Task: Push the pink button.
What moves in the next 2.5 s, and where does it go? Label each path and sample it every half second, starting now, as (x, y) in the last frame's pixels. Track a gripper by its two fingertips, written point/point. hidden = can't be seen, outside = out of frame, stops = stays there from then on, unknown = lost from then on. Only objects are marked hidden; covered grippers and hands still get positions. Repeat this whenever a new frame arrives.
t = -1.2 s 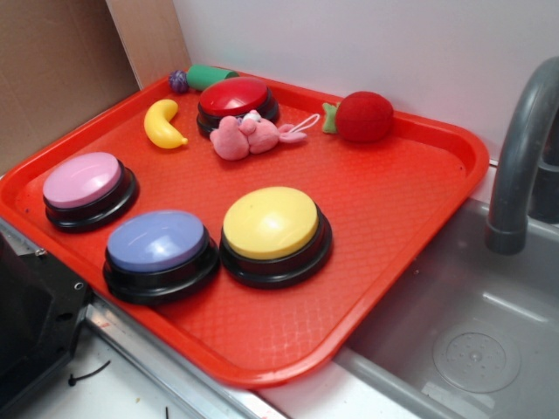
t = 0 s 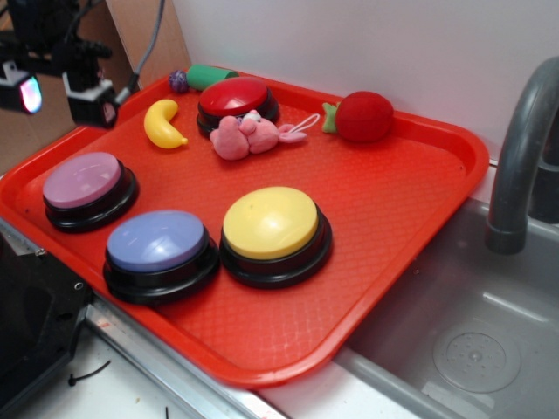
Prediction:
robot's right gripper: (32, 111)/(94, 123) (60, 166)/(115, 178) (64, 163)/(119, 176) (49, 124)/(107, 137) (40, 106)/(100, 118) (32, 90)/(93, 102)

